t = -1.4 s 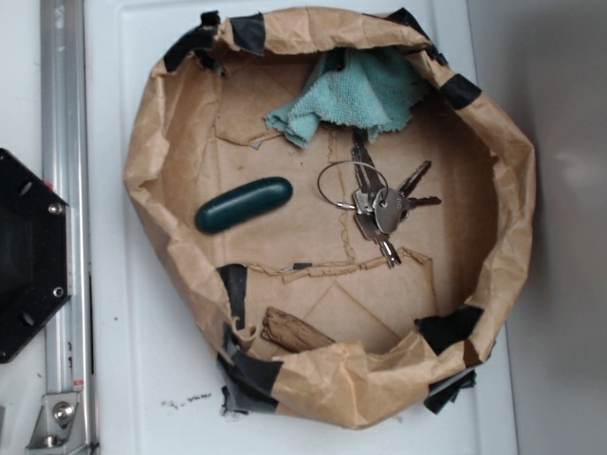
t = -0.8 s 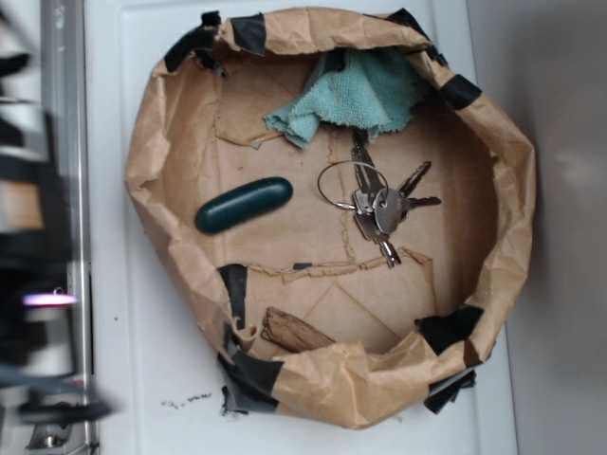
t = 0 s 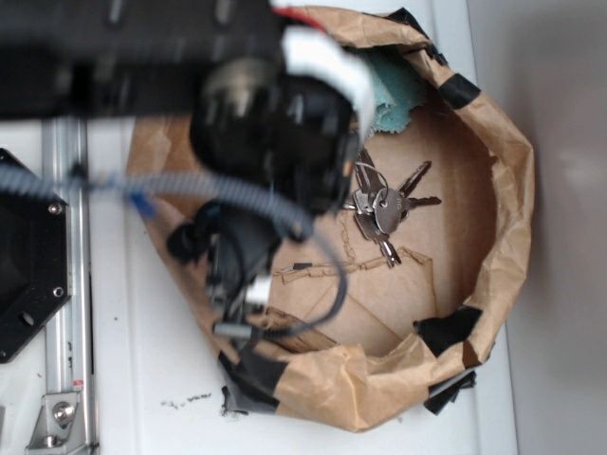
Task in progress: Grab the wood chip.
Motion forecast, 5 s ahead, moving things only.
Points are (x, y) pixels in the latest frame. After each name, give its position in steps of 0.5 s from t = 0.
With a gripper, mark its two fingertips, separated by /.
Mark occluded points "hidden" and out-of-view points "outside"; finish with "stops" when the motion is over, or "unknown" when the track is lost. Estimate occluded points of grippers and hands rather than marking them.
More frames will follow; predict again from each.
black robot gripper: (254, 169)/(324, 188) (268, 95)/(350, 98) (279, 156)/(356, 172) (291, 244)/(361, 268) (295, 273)/(364, 297) (285, 275)/(353, 302) (266, 268)/(333, 300) (281, 290)/(346, 322) (292, 316)/(342, 339) (292, 316)/(329, 332) (288, 277)/(317, 288)

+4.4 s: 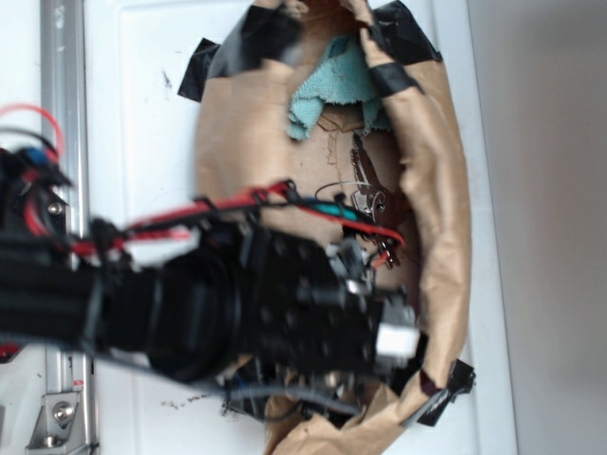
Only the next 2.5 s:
black robot gripper: (292, 324)/(332, 341) (289, 285)/(319, 297) (283, 267)/(311, 279) (295, 278)/(324, 289) (272, 273)/(301, 284) (254, 269)/(283, 281)

